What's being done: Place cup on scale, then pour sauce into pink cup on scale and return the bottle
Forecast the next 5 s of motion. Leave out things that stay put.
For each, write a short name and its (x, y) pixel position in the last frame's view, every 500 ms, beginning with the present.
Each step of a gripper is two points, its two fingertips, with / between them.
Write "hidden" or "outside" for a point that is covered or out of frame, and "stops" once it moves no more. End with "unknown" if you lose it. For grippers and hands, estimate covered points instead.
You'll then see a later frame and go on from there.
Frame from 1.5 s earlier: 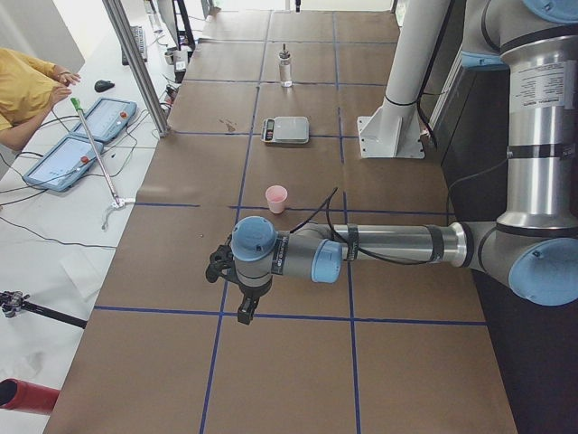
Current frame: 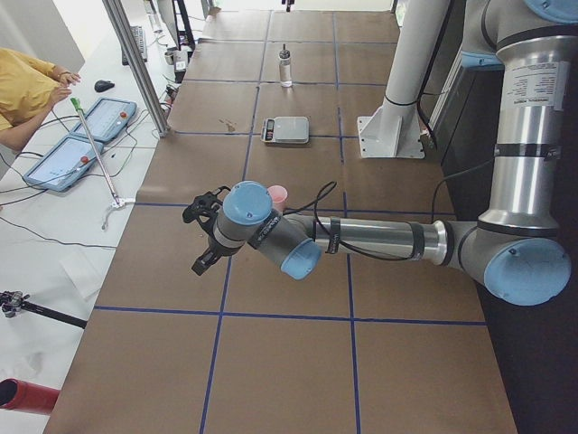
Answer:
pink cup: (276, 199) (276, 199) (276, 199) (276, 199) (276, 199) (276, 195) (275, 192) (272, 165) (271, 127) (276, 122) (281, 117)
robot's left gripper: (204, 269)/(228, 246) (208, 249)/(232, 227) (229, 220)/(245, 197) (255, 208)/(262, 186) (273, 205)/(275, 189) (275, 206)/(276, 197) (277, 200)/(277, 199) (270, 172)/(270, 172) (273, 128)/(273, 127) (281, 115)/(281, 115) (284, 116)/(284, 115)

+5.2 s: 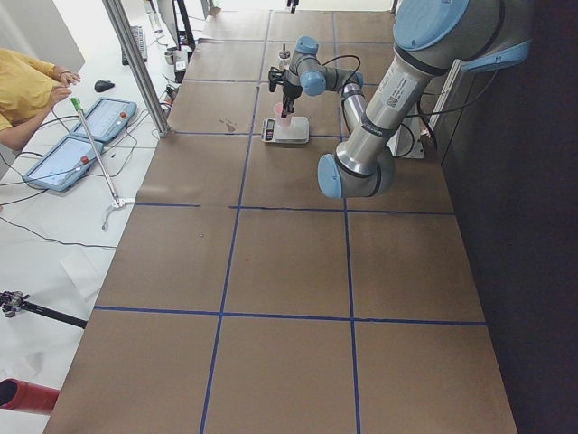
robot's left gripper: (284, 117)/(284, 117) (286, 118)/(286, 118) (286, 118)/(286, 118) (287, 120)/(286, 118) (287, 121)/(287, 111) (278, 124)/(281, 108) (247, 139)/(256, 125) (229, 184)/(239, 167) (225, 250)/(235, 224) (246, 296)/(253, 265) (249, 300)/(256, 268)
robot's right gripper: (296, 14)/(292, 8) (296, 14)/(292, 8) (296, 14)/(292, 8) (295, 14)/(292, 8) (295, 13)/(292, 7) (294, 12)/(291, 6) (292, 6)/(290, 1) (297, 8)/(295, 4) (304, 20)/(303, 16) (311, 41)/(311, 34) (316, 67)/(315, 58)

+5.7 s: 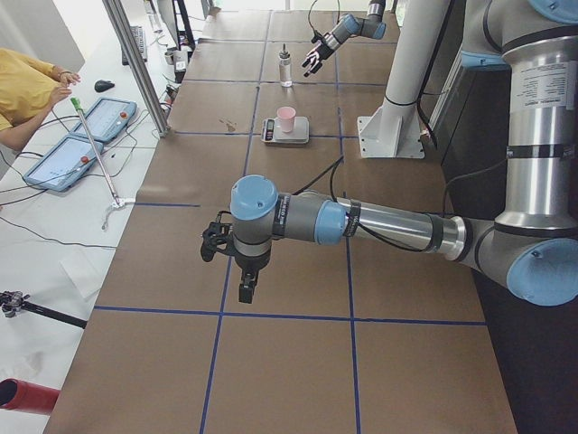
clear glass sauce bottle: (285, 69) (285, 69) (285, 69) (285, 69) (284, 67) (283, 65) (279, 62) (274, 59) (273, 60) (277, 66) (281, 71)
robot's right gripper: (308, 77)/(306, 68) (301, 75)/(300, 66) (294, 75)/(292, 65) (289, 75)/(289, 65) (288, 75)/(287, 65) (284, 72)/(284, 65) (281, 66)/(280, 58) (276, 66)/(275, 56) (271, 68)/(269, 56) (276, 76)/(273, 62) (283, 82)/(279, 67)

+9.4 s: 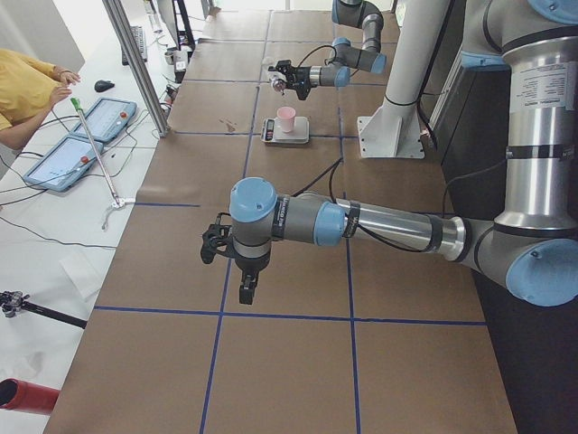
clear glass sauce bottle: (275, 76) (277, 72) (279, 69) (281, 69) (283, 69) (284, 67) (284, 66) (286, 68) (289, 70) stops
robot's right gripper: (276, 82)/(272, 72) (279, 78)/(274, 65) (281, 78)/(276, 63) (283, 79)/(280, 66) (285, 78)/(282, 68) (287, 75)/(286, 68) (284, 73)/(285, 66) (287, 75)/(288, 67) stops

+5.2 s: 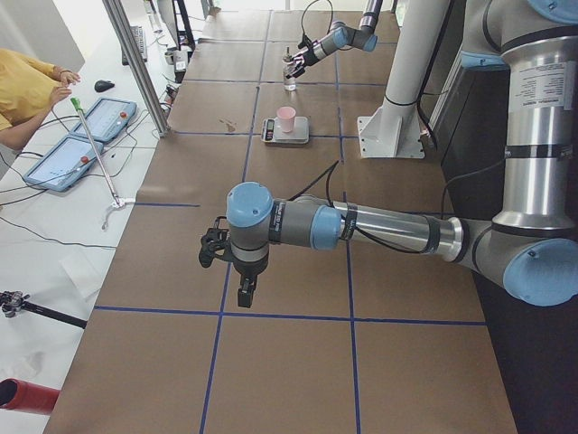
robot's right gripper: (289, 78)/(291, 70) (291, 79)/(292, 68) (295, 80)/(296, 69) (305, 81)/(304, 70) (312, 75)/(309, 65) (301, 58)/(298, 48) (289, 27)/(284, 20) (279, 11)/(277, 5) (288, 5)/outside (294, 3)/outside (296, 7)/(294, 0)

